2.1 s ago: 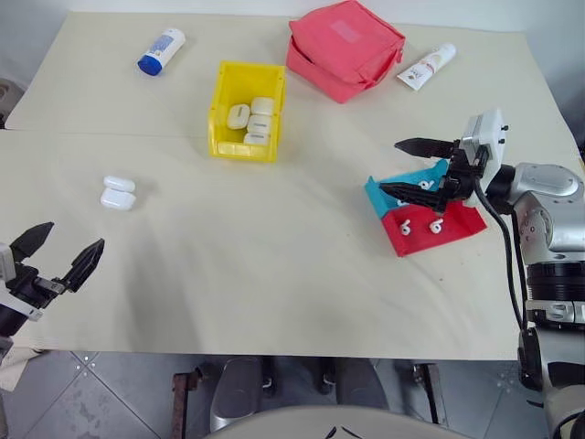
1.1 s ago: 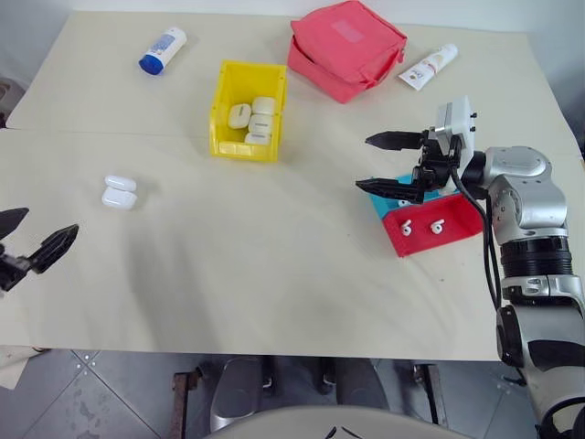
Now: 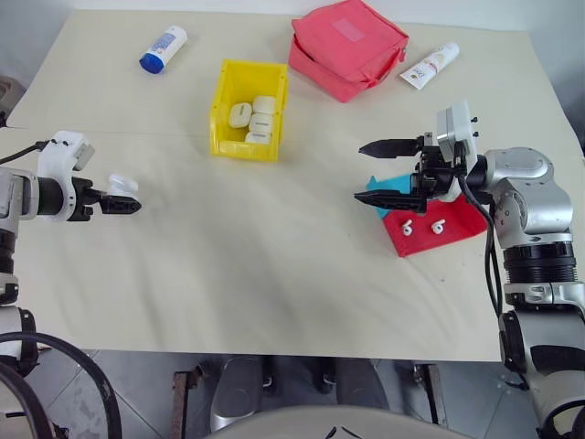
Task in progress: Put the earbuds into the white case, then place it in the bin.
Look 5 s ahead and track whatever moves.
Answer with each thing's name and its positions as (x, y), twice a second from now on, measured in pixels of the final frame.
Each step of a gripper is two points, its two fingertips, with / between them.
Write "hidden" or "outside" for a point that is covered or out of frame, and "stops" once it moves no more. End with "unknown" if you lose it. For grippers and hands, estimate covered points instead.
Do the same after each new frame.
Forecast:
white earbud charging case: (122, 190) (122, 190) (122, 188) (221, 130) (329, 159) (343, 223) stops
white earbud: (438, 226) (438, 226) (438, 226) (441, 227) hidden (449, 231) (449, 231) (448, 231) (445, 230) (441, 230) (438, 230)
left gripper: (133, 196)/(141, 206) (131, 195)/(144, 210) (126, 191)/(136, 205) (216, 127)/(237, 157) (320, 149)/(344, 183) (335, 211)/(354, 245) stops
right gripper: (358, 150)/(354, 195) (359, 150)/(354, 195) (360, 152)/(355, 197) (387, 155)/(375, 198) (434, 180)/(414, 224) (467, 212)/(450, 248) (479, 229)/(469, 263) (459, 234)/(451, 267) (449, 229)/(442, 261) (445, 222)/(439, 253) (442, 217)/(437, 246)

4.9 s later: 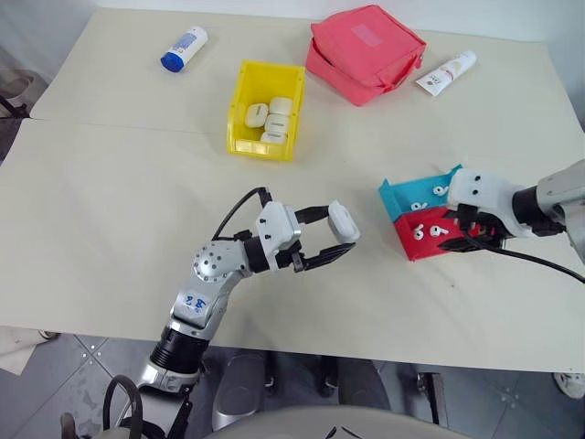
white earbud charging case: (343, 222) (345, 231) (349, 242) (352, 253) (351, 248) (349, 245) (348, 239) (347, 237) (342, 230) (338, 219) (335, 224)
white earbud: (438, 230) (438, 230) (437, 230) (437, 230) (436, 229) (433, 226) (420, 205) (392, 190) (362, 190) (352, 201) (341, 202)
left gripper: (335, 210)/(356, 243) (339, 216)/(356, 253) (344, 224)/(357, 265) (349, 231)/(358, 277) (347, 226)/(357, 273) (346, 224)/(356, 271) (344, 216)/(354, 266) (343, 214)/(352, 266) (336, 208)/(347, 257) (334, 198)/(346, 250) (331, 203)/(344, 254)
right gripper: (442, 216)/(438, 246) (440, 218)/(436, 244) (438, 219)/(434, 241) (435, 219)/(432, 238) (434, 221)/(432, 234) (432, 222)/(431, 230) (418, 199)/(414, 211) (388, 181)/(384, 196) (357, 180)/(353, 197) (349, 191)/(344, 208) (339, 192)/(334, 209)

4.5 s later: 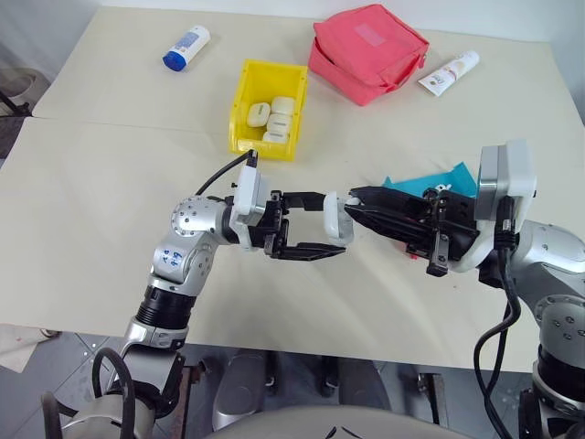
white earbud charging case: (338, 219) (335, 224) (338, 229) (340, 227) (335, 219) (333, 212) (331, 204) (330, 202) (335, 208) (339, 213) (343, 219)
white earbud: (352, 201) (341, 202) (341, 203) (346, 212) (340, 209) (338, 201) (335, 194) (334, 192) (338, 197) (342, 202) (346, 207)
left gripper: (334, 198)/(346, 250) (331, 203)/(344, 254) (334, 208)/(346, 259) (335, 207)/(347, 256) (331, 199)/(345, 249) (329, 193)/(343, 241) (327, 187)/(340, 233) (325, 187)/(339, 231) (330, 192)/(345, 236) (333, 197)/(350, 240) (337, 202)/(354, 245)
right gripper: (349, 191)/(344, 208) (339, 192)/(334, 209) (339, 193)/(334, 208) (346, 204)/(341, 219) (346, 189)/(335, 218) (389, 196)/(378, 221) (433, 202)/(421, 224) (477, 211)/(463, 231) (469, 184)/(456, 204) (454, 161)/(445, 182) (444, 161)/(439, 180)

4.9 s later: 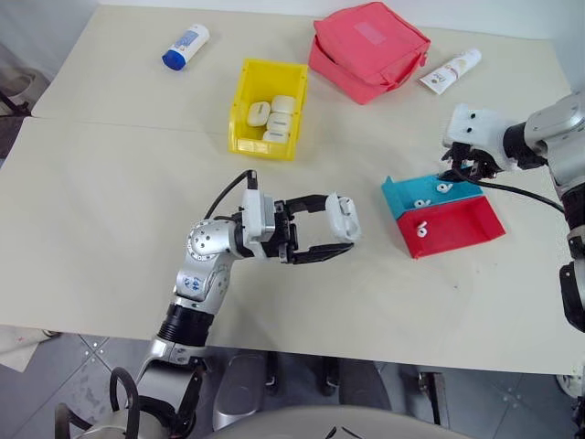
white earbud charging case: (343, 218) (344, 222) (341, 222) (341, 222) (341, 222) (340, 222) (340, 221) (334, 218) (325, 206) (320, 199) (325, 196)
white earbud: (346, 207) (346, 210) (344, 211) (344, 211) (344, 211) (343, 210) (343, 209) (337, 207) (328, 196) (324, 190) (330, 187)
white earbud: (444, 187) (441, 186) (437, 185) (437, 185) (436, 184) (435, 184) (435, 183) (410, 162) (385, 167) (369, 175) (356, 187)
left gripper: (337, 201)/(354, 244) (338, 204)/(356, 249) (335, 205)/(353, 249) (335, 205)/(353, 249) (335, 205)/(353, 248) (335, 204)/(353, 247) (335, 204)/(352, 247) (329, 200)/(345, 243) (320, 189)/(335, 231) (317, 183)/(329, 225) (322, 180)/(334, 222)
right gripper: (441, 158)/(437, 177) (452, 171)/(448, 190) (439, 173)/(436, 191) (439, 174)/(436, 193) (433, 175)/(430, 193) (431, 176)/(428, 192) (434, 179)/(432, 189) (409, 158)/(405, 169) (384, 164)/(380, 175) (368, 173)/(362, 183) (357, 185)/(350, 194)

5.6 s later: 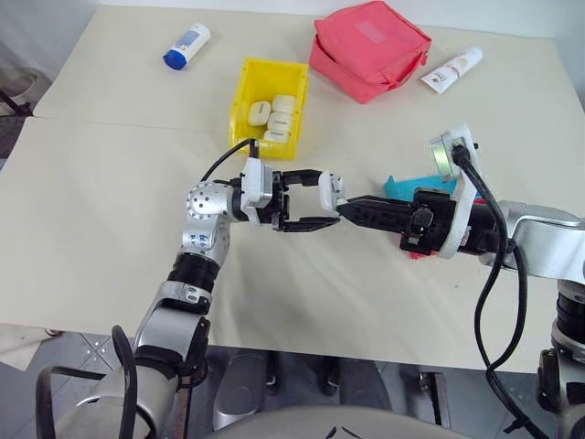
white earbud charging case: (332, 193) (333, 196) (330, 197) (325, 203) (323, 206) (322, 206) (323, 206) (323, 200) (320, 194) (317, 203) (318, 202)
white earbud: (337, 185) (338, 187) (335, 188) (331, 194) (329, 197) (328, 197) (330, 197) (328, 191) (324, 184) (321, 194) hidden
white earbud: (341, 202) (339, 196) (335, 200) (331, 208) (329, 212) (328, 212) (330, 213) (329, 209) (327, 204) (322, 213) (325, 212)
left gripper: (329, 176)/(340, 219) (330, 178)/(341, 222) (327, 180)/(340, 223) (322, 186)/(335, 230) (320, 189)/(333, 234) (319, 190)/(331, 234) (320, 188)/(333, 233) (319, 182)/(333, 227) (315, 178)/(331, 221) (312, 187)/(326, 230) (311, 182)/(326, 227)
right gripper: (344, 199)/(336, 209) (341, 194)/(334, 201) (337, 198)/(330, 207) (333, 205)/(326, 214) (332, 208)/(325, 219) (331, 205)/(324, 219) (336, 205)/(325, 222) (344, 204)/(332, 222) (358, 188)/(343, 208) (356, 166)/(341, 187) (308, 174)/(302, 185)

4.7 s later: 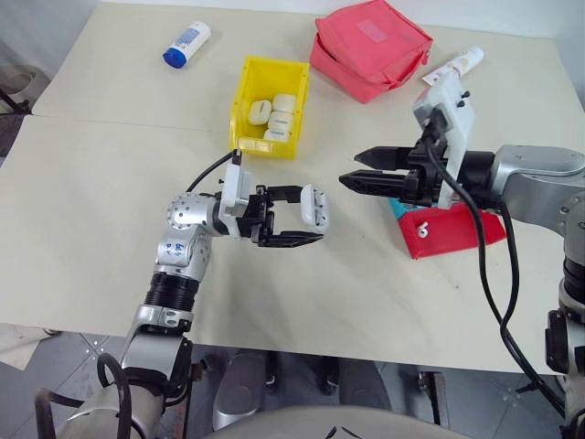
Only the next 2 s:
white earbud charging case: (315, 209) (317, 196) (308, 179) (286, 136) (262, 85)
left gripper: (311, 192)/(324, 236) (311, 175)/(324, 221) (305, 160)/(312, 203) (281, 122)/(296, 156) (253, 78)/(279, 101)
right gripper: (354, 157)/(339, 178) (302, 180)/(299, 187) (350, 182)/(347, 187) (389, 152)/(378, 173) (432, 123)/(409, 164)

